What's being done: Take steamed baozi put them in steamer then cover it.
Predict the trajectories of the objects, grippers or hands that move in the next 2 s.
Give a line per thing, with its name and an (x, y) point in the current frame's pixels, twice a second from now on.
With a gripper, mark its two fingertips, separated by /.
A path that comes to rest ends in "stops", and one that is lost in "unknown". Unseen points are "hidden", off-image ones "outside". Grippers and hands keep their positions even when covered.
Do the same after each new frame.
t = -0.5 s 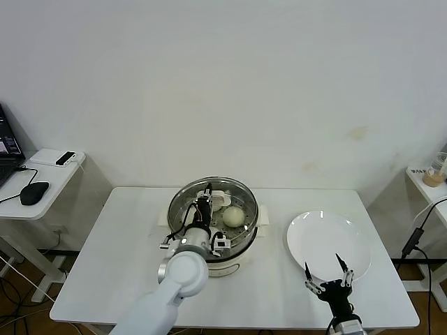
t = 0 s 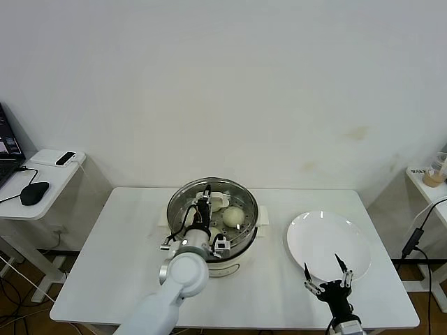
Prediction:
robot's left gripper: (209, 186)/(209, 188) (213, 189)/(213, 190) (212, 188)/(212, 191) (208, 184)/(210, 200) (199, 193)/(210, 215)

